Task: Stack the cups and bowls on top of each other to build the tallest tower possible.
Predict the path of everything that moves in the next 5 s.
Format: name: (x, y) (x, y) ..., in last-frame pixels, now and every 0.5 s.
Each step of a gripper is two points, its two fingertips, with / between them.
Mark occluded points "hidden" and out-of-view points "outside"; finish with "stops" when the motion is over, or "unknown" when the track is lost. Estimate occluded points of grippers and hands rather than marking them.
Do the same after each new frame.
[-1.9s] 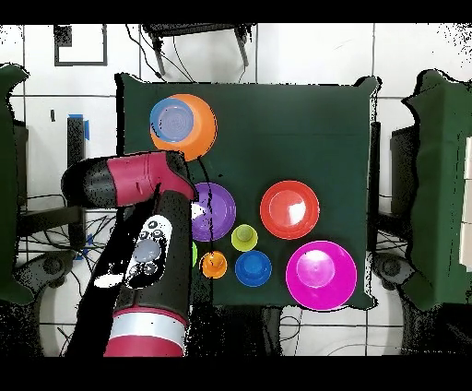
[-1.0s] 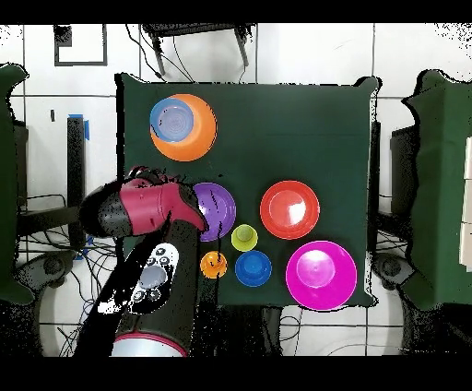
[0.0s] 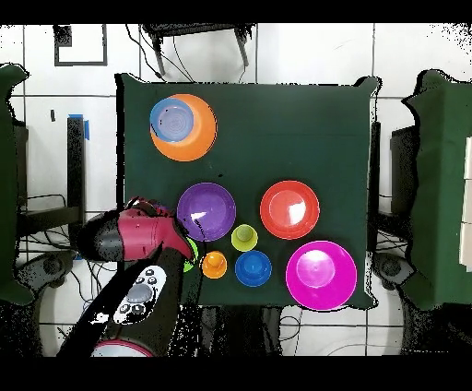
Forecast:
small purple cup: (156, 218) (156, 218) (156, 218) (156, 222) (159, 226) (161, 226) (159, 223) (157, 216) (155, 213) stops
gripper: (158, 201)/(171, 208) (146, 202)/(158, 210) (139, 208)/(151, 216) (143, 222)/(154, 229) (146, 227)/(157, 234) (145, 225)/(156, 233) (142, 213)/(153, 221) (145, 197)/(156, 206) (155, 192)/(166, 200) stops

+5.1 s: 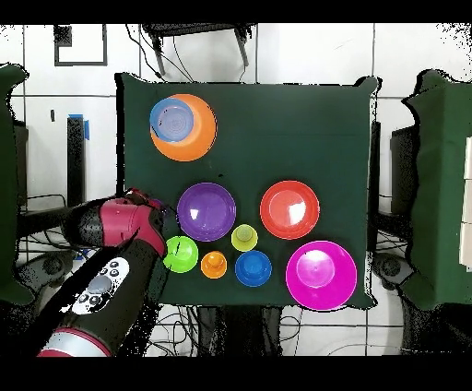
small purple cup: (151, 212) (147, 214) (144, 218) (145, 217) (145, 216) (144, 216) (143, 217) stops
gripper: (153, 194)/(165, 202) (145, 197)/(157, 205) (140, 201)/(151, 209) (143, 196)/(155, 204) (145, 186)/(157, 195) (145, 186)/(156, 195) (140, 186)/(151, 194) (134, 184)/(146, 193) (132, 191)/(144, 200) (136, 201)/(146, 211) (135, 213)/(144, 224)

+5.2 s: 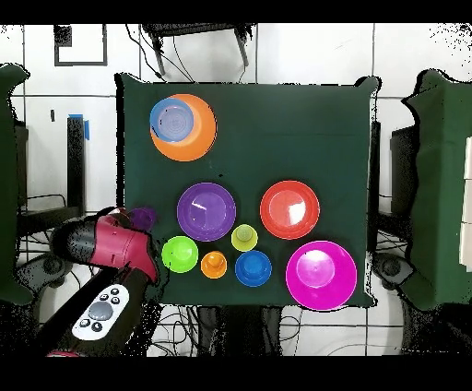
gripper: (133, 216)/(142, 227) (129, 217)/(138, 228) (131, 217)/(139, 228) (139, 214)/(148, 226) (148, 209)/(156, 220) (148, 201)/(157, 213) (146, 199)/(155, 211) (131, 202)/(139, 214) (119, 205)/(125, 218) (139, 206)/(144, 219) (151, 208)/(156, 221)

